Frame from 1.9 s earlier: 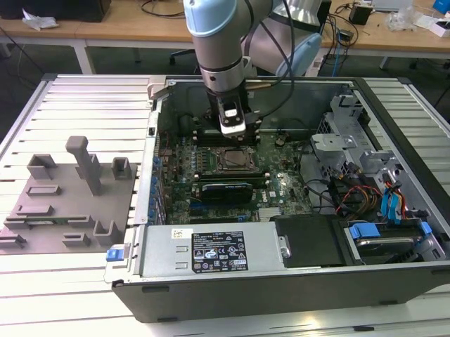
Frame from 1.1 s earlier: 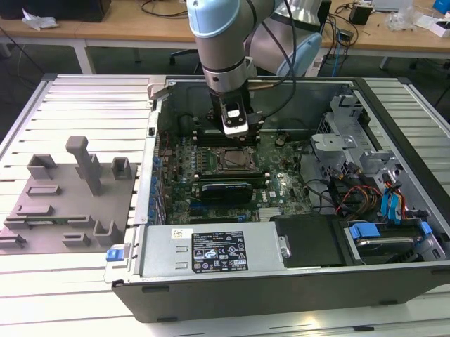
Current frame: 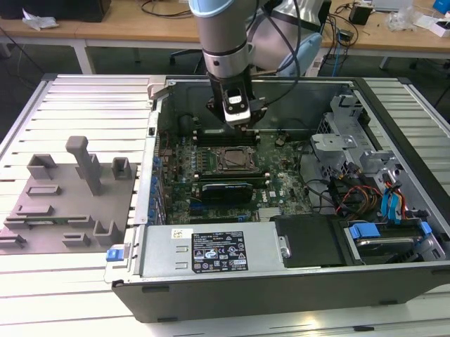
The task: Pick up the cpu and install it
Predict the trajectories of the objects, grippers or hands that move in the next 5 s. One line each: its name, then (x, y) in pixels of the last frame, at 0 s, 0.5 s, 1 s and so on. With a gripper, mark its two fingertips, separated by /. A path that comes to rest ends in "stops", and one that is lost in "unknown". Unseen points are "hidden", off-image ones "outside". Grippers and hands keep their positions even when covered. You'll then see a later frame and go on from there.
gripper: (241, 136)/(241, 136) (241, 134)/(241, 134) (241, 135)/(241, 135) (241, 138)/(241, 138) (241, 144)/(240, 144) (238, 145)/(238, 144) (232, 145)/(231, 145) (231, 145)/(231, 145) (232, 145)/(232, 145) (232, 146)/(232, 146) (233, 151)/(233, 151)

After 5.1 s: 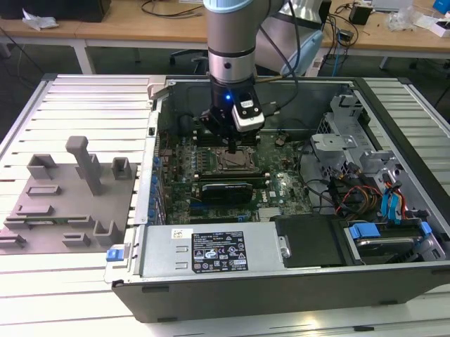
gripper: (233, 152)/(233, 152) (234, 155)/(234, 155) (236, 154)/(236, 154) (236, 153)/(236, 153) (236, 153)/(236, 153) (236, 153)/(236, 153) (237, 156)/(237, 156) (238, 161)/(237, 161) (238, 164)/(238, 164) (235, 165)/(235, 165) (233, 168)/(233, 168)

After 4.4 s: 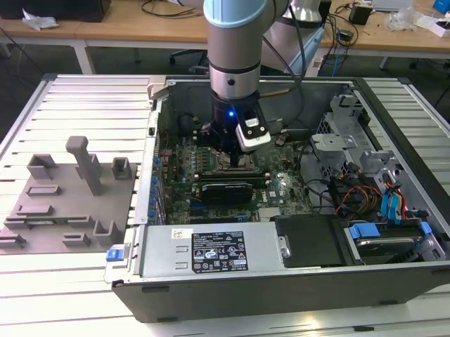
gripper: (236, 165)/(236, 165) (234, 168)/(233, 167) (233, 168)/(233, 168) (232, 168)/(232, 168) (230, 169)/(229, 169) (227, 169)/(227, 169) (227, 170)/(227, 170) (226, 170)/(226, 170) (225, 170)/(224, 170) (223, 171)/(223, 171) (221, 171)/(221, 171)

